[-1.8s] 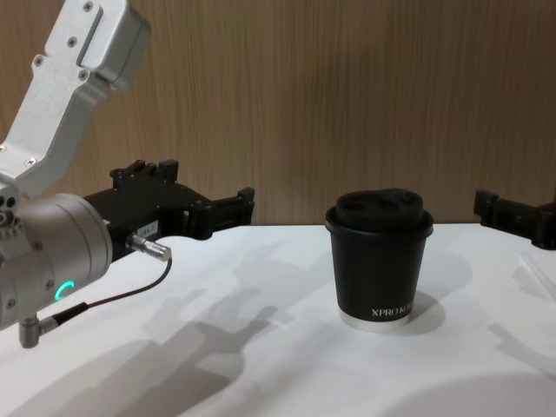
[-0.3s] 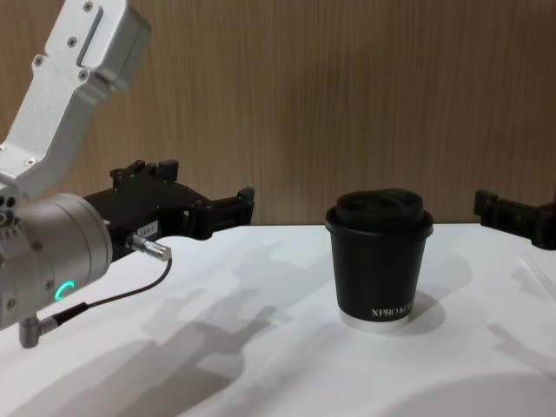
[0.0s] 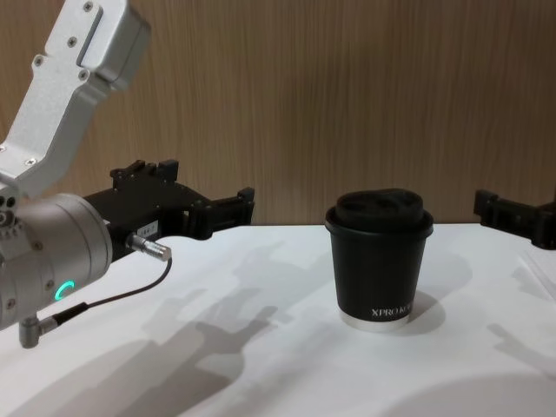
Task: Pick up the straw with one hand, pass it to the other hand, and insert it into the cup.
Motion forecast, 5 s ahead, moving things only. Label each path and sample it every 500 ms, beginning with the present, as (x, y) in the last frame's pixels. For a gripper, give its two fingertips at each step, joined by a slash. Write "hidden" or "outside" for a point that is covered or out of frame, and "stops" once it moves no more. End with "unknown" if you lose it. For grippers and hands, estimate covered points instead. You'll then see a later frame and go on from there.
white straw: (548, 287) (548, 287) (548, 287) (548, 287) (548, 287) (548, 287) (548, 287) (548, 287) (548, 288) (541, 294) (540, 253)
right gripper: (480, 202)/(554, 191) (488, 214)/(554, 202) (523, 238)/(554, 228) (520, 265)/(554, 255) (518, 282)/(554, 272) (518, 291)/(554, 280) (518, 300)/(554, 288) (525, 306)/(554, 295) (539, 307)/(554, 299) (553, 305)/(554, 300) (554, 266)/(554, 261)

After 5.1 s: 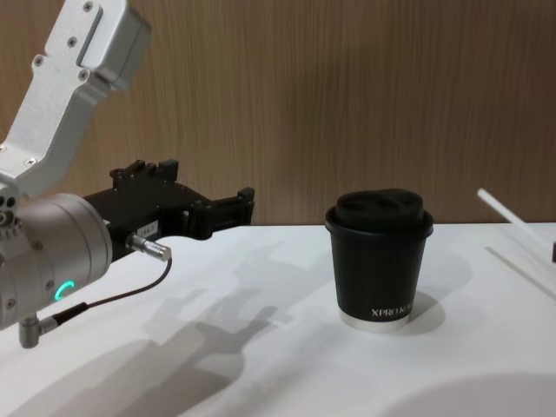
white straw: (540, 239) (517, 164) (479, 94) (440, 41) (414, 21) (402, 12) stops
left gripper: (172, 167)/(248, 197) (172, 167)/(248, 197) (172, 167)/(248, 197) (172, 167)/(248, 197) (172, 167)/(248, 197) (179, 159)/(255, 186) (188, 139)/(263, 152) (194, 106)/(262, 97) (207, 68)/(263, 21) (252, 11)/(299, 1) (264, 0)/(330, 0)
right gripper: (554, 253)/(554, 248) (530, 177)/(539, 172) (481, 98)/(491, 90) (432, 35)/(442, 28) (399, 9)/(409, 7) (385, 0)/(394, 0) stops

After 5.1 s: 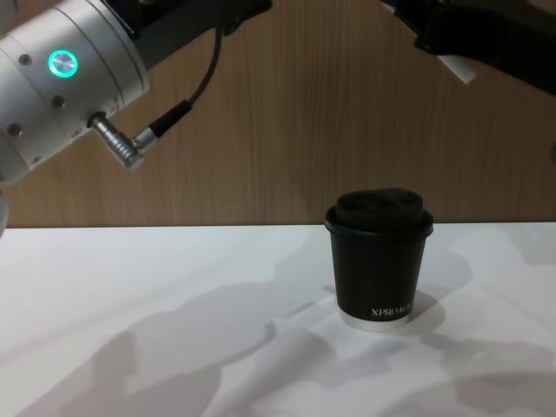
white straw: (398, 10) (398, 10) (398, 10) (398, 11) (396, 13) (396, 17) (383, 25) (341, 33) (311, 50) (312, 80) (315, 98)
left gripper: (265, 0)/(334, 0) (287, 0)/(360, 0) (307, 0)/(357, 0) (329, 0)/(348, 0) (340, 0)/(348, 0) (339, 0)/(347, 0) (332, 0)/(341, 0) (307, 0)/(318, 0) (296, 6)/(307, 6) (303, 21)/(314, 21) (309, 31)/(320, 30)
right gripper: (382, 0)/(392, 0) (382, 0)/(392, 0) (382, 0)/(392, 0) (382, 0)/(392, 0) (379, 0)/(394, 0) (363, 0)/(407, 0) (346, 0)/(420, 0) stops

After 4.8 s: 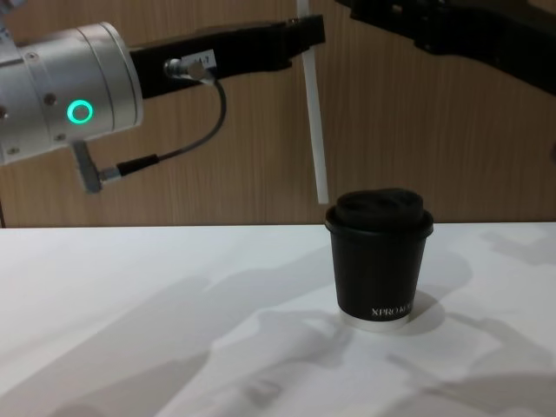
white straw: (313, 98) (319, 97) (325, 95) (332, 98) (337, 111) (338, 136) (340, 162) (341, 174) stops
left gripper: (307, 30)/(318, 30) (313, 31)/(324, 31) (319, 33)/(330, 32) (326, 36)/(337, 34) (330, 40)/(345, 38) (330, 44)/(355, 43) (330, 48)/(365, 48) (321, 51)/(377, 51) (304, 51)/(374, 51) (295, 46)/(369, 47) (294, 42)/(369, 43)
right gripper: (342, 0)/(423, 0) (342, 0)/(423, 0) (342, 0)/(423, 0) (342, 0)/(423, 0) (342, 0)/(423, 0) (342, 0)/(423, 0) (342, 0)/(423, 0) (342, 0)/(423, 0) (352, 0)/(432, 0) (364, 5)/(445, 5) (370, 11)/(452, 12)

